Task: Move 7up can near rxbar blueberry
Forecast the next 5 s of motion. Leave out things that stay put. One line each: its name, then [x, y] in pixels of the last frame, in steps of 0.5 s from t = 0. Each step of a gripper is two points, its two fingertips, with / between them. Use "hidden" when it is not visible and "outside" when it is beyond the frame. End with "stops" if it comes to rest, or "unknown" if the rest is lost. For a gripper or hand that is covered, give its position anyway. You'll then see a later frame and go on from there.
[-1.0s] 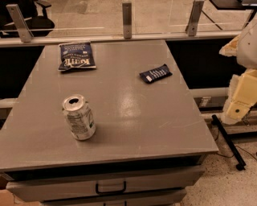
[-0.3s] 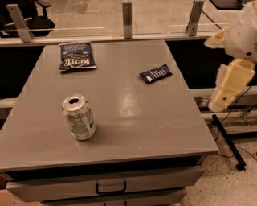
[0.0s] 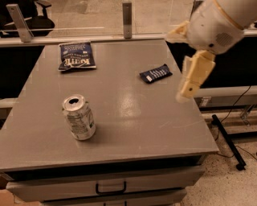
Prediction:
silver 7up can: [79, 117] [79, 117] [79, 117] [79, 117] [79, 117] [78, 119] [77, 121] [81, 118] [93, 105] [91, 103] [92, 103]
robot gripper: [166, 39]/[180, 100] [140, 42]/[161, 104] [124, 49]/[148, 112] [112, 70]/[132, 132] [101, 89]/[115, 149] [93, 97]/[99, 146] [85, 105]/[84, 144] [83, 106]/[78, 137] [94, 94]/[90, 120] [93, 92]/[88, 119] [94, 91]/[89, 118]

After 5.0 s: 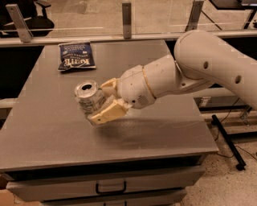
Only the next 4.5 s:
silver 7up can: [92, 103] [121, 86] [146, 66] [164, 56] [172, 56] [176, 62] [177, 64] stops
robot gripper: [94, 91]/[89, 118] [123, 76]/[116, 100] [149, 58]/[139, 78] [167, 48]/[157, 66] [175, 49]/[165, 66] [178, 55]/[169, 70] [179, 57]/[169, 72] [179, 55]/[169, 74] [180, 49]/[168, 79] [208, 30]/[188, 72]

